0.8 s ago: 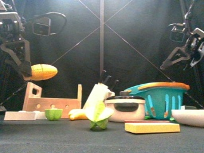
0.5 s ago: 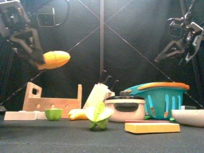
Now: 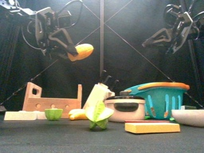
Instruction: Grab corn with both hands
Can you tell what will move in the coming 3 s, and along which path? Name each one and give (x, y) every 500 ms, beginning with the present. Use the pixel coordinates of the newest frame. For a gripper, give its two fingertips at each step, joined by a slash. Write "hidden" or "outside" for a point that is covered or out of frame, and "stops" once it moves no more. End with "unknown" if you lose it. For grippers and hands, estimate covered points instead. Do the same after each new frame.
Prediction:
yellow toy corn: (81, 52) (99, 55) (112, 56) (116, 55) (118, 55) stops
left gripper: (76, 55)/(72, 58) (96, 58)/(91, 61) (110, 60)/(104, 63) (114, 60)/(108, 62) (116, 60)/(110, 63) stops
right gripper: (142, 44)/(143, 46) (134, 44)/(134, 49) (126, 44)/(127, 52) (120, 44)/(125, 56) (120, 44)/(126, 55) (120, 47)/(126, 55) (120, 48)/(126, 54)

